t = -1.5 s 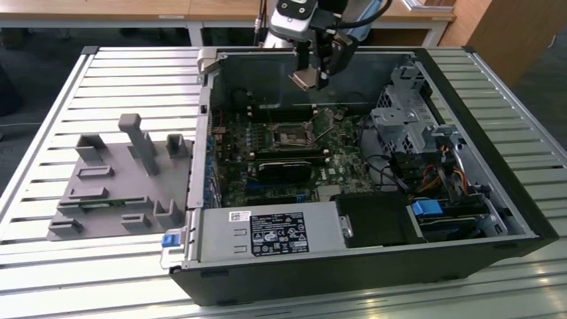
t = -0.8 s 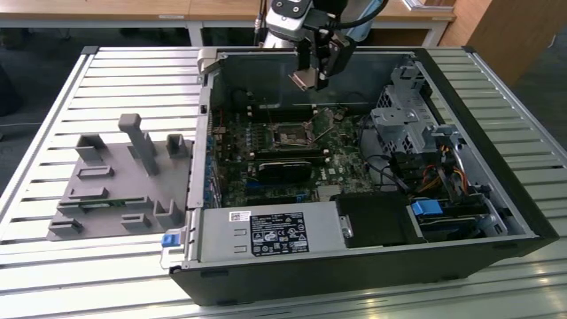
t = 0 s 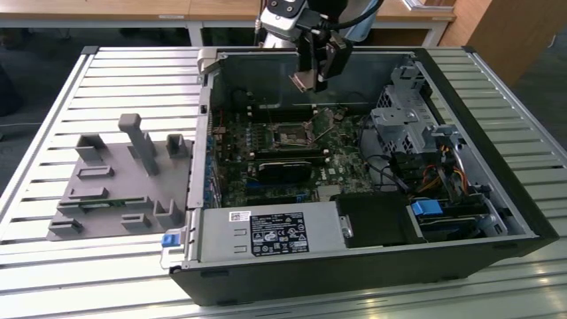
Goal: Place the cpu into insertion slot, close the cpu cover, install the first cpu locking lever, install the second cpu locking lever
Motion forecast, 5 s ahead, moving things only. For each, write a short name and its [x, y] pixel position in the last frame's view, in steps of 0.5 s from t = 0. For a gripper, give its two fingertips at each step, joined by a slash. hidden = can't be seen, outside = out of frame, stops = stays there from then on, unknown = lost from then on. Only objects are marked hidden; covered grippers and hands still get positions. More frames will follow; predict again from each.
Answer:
square silver CPU: [307, 81] [307, 82] [307, 84] [307, 86] [307, 87] [307, 88] [307, 89] [307, 90] stops
gripper: [321, 106]/[307, 89] [321, 109]/[307, 92] [319, 111]/[308, 94] [319, 113]/[309, 95] [318, 113]/[309, 96] [317, 114]/[309, 97] [317, 116]/[309, 98] [317, 117]/[309, 99] stops

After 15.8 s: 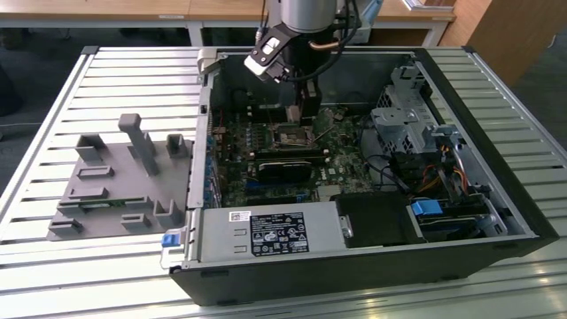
square silver CPU: [299, 113] [298, 115] [298, 116] [297, 118] [297, 119] [297, 120] [297, 121] [296, 122] [295, 123] stops

